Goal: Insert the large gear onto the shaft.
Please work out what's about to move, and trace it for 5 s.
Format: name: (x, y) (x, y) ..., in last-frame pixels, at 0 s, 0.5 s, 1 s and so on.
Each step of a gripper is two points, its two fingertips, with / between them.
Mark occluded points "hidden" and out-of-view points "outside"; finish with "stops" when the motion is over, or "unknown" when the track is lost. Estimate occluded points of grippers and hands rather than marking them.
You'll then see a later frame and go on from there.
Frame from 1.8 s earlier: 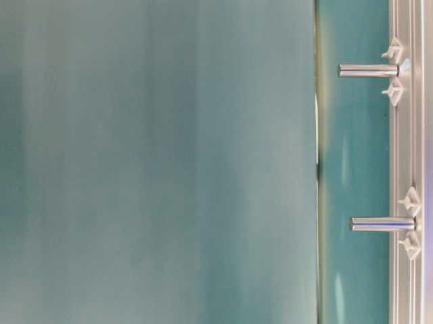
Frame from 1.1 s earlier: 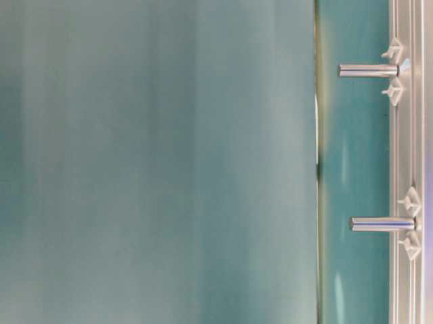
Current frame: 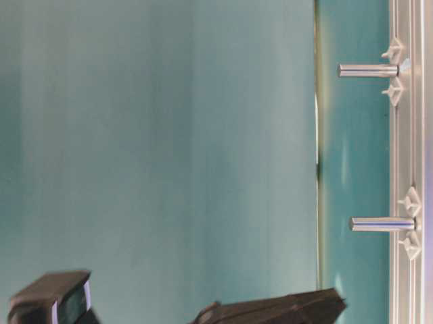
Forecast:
robot's left gripper: (311, 293)/(313, 297) (365, 261)/(368, 263) outside outside outside outside outside outside outside outside outside

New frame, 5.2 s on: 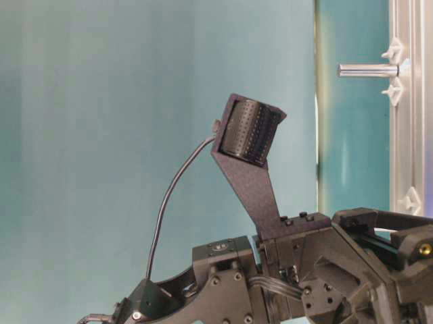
large blue gear: hidden hidden (432, 216) (381, 186) (300, 138) (288, 106) (294, 88) (309, 79) (325, 71) (338, 69) (341, 70)
robot's left gripper: outside outside (401, 193)/outside (321, 162)/(355, 172) (253, 126)/(269, 126) (243, 95)/(258, 94) (249, 76)/(266, 71) (275, 63)/(297, 57) (287, 57)/(311, 50) (301, 60)/(326, 52) (299, 62)/(323, 53)

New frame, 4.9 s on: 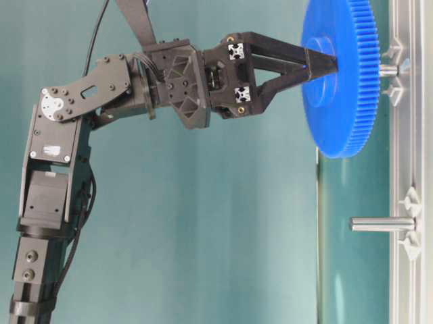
large blue gear: (341, 70) (342, 69) (342, 69) (342, 68) (342, 68) (356, 69) (381, 70) (387, 70) stops
robot's left gripper: (299, 63)/(322, 55) (299, 54)/(323, 44) (300, 58)/(323, 48) (299, 56)/(323, 46) (299, 54)/(322, 43) (292, 49)/(317, 36) (276, 42)/(299, 27) (277, 44)/(299, 29) (279, 54)/(301, 41) (258, 56)/(275, 43) (243, 57)/(257, 44)

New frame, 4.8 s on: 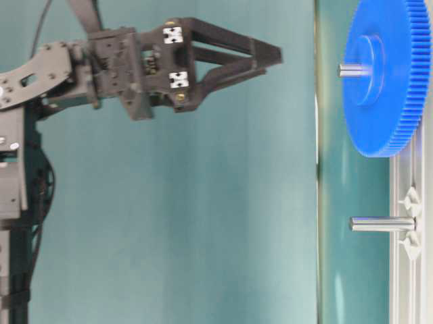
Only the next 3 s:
robot's left gripper: (256, 57)/(273, 43) (233, 59)/(245, 43) (231, 59)/(243, 42) stops

